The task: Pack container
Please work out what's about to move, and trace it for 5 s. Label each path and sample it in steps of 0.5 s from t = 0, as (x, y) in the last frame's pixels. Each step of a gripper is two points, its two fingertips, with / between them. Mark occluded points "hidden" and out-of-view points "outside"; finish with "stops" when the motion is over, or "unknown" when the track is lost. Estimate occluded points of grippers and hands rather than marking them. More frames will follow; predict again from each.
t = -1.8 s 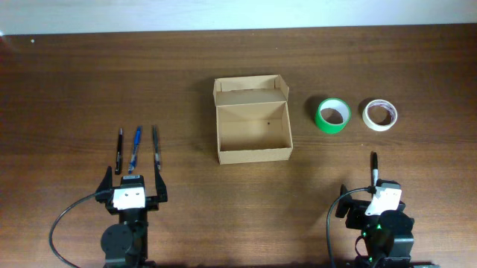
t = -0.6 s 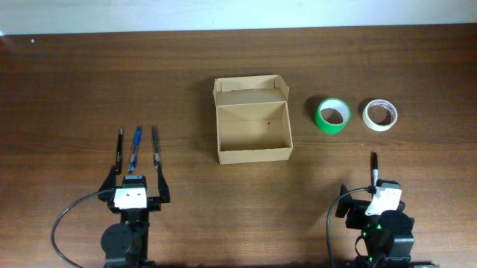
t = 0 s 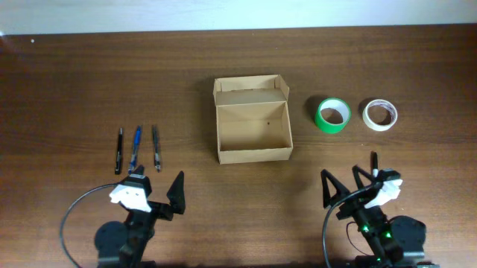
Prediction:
green tape roll: (332, 115) (332, 115) (332, 115) (332, 115) (333, 112) (305, 88) (273, 89) (251, 114) (239, 126) (235, 130) (234, 130)
robot's left gripper: (143, 167)/(180, 172) (119, 137)/(160, 134) (109, 118)/(146, 109) (113, 124)/(148, 115) stops
robot's right gripper: (326, 171)/(354, 167) (340, 137)/(378, 139) (347, 99)/(380, 109) (342, 108)/(365, 121) (342, 127)/(343, 128) (346, 61)/(346, 61) (267, 102)/(268, 101) (258, 119)/(258, 118) (252, 123)/(252, 123) (253, 127)/(258, 125) (373, 48)/(405, 55)

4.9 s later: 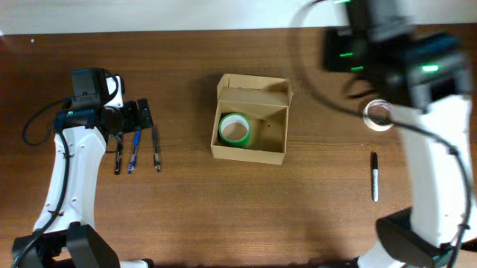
white masking tape roll: (379, 115) (379, 115) (379, 115) (379, 117) (362, 89) (317, 64) (232, 122) stops
robot's right gripper: (329, 45)/(361, 45) (422, 92)/(442, 110) (390, 116)/(405, 133) (380, 124)/(391, 138) (386, 135)/(387, 135) (312, 65)/(312, 65) (249, 113)/(249, 113) (250, 111)/(250, 110) (242, 120)/(253, 114) (297, 56)/(321, 48) (364, 139)/(390, 142)

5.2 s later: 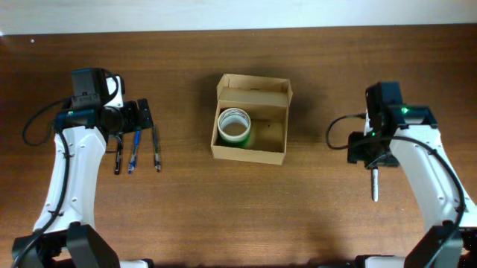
white marker with black cap: (375, 176) (375, 176) (374, 176) (369, 175) (366, 154) (323, 100) hidden hidden (250, 146) hidden hidden
robot's right gripper: (354, 159)/(377, 161) (362, 163)/(387, 168) (359, 178)/(377, 181) (367, 178)/(369, 178) (363, 168)/(364, 168) (327, 78)/(328, 78) (253, 121)/(253, 121) (246, 135)/(246, 135) (251, 145)/(251, 144) (246, 148)/(251, 133) (321, 70)/(346, 56)

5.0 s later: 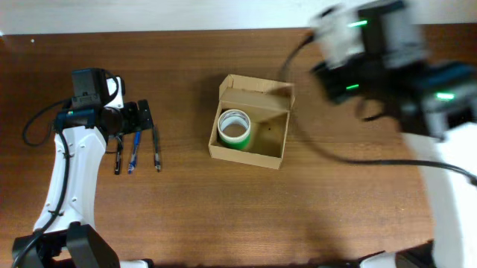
black pen: (118, 151) (118, 151) (118, 151) (118, 151) (118, 151) (121, 151) (120, 106) (145, 76) (188, 106) (232, 136) (249, 148)
robot's left gripper: (113, 125)/(148, 117) (113, 147)/(150, 137) (87, 156)/(126, 149) (95, 150)/(123, 148) (109, 153)/(134, 153) (122, 152)/(124, 152) (112, 134)/(112, 134) (180, 65)/(180, 65) (258, 117)/(258, 117) (251, 144)/(251, 144) (248, 150)/(248, 150)
robot's right gripper: (321, 70)/(346, 56) (428, 83)/(456, 96) (402, 94)/(437, 111) stops

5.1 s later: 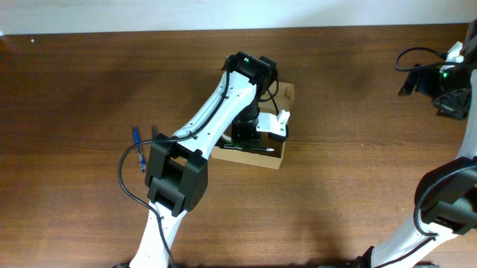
blue pen: (139, 149) (139, 149) (139, 149) (139, 149) (139, 149) (139, 149) (139, 149) (139, 149) (141, 148) (135, 121) hidden
robot's left gripper: (248, 149)/(248, 150) (245, 144)/(245, 144) (245, 143)/(245, 143) (247, 129)/(248, 139) (94, 57)/(117, 65) (117, 146)/(136, 144) (127, 143)/(146, 139) (135, 151)/(149, 147) (142, 152)/(143, 151) (138, 139)/(138, 139) (181, 64)/(181, 64)

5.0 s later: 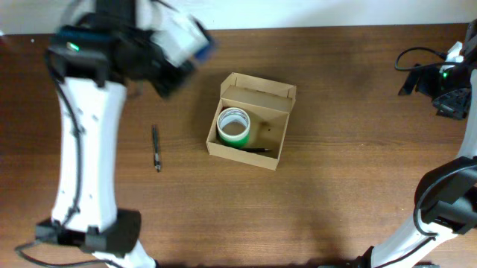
blue pen: hidden hidden (247, 135) hidden (248, 150) stops
grey pen: (156, 148) (156, 148) (156, 148) (156, 148) (156, 148) (156, 148) (156, 148) (156, 148) (156, 148) (154, 148) (158, 136)
robot's left gripper: (190, 68)/(190, 69) (251, 130)/(251, 130) (242, 138)/(242, 138) (240, 141)/(240, 143) (242, 108)/(243, 118) (114, 103)/(146, 104) (125, 142)/(150, 135) (136, 152)/(160, 146) (146, 154)/(164, 151) (151, 149)/(157, 147) (160, 137)/(160, 137)

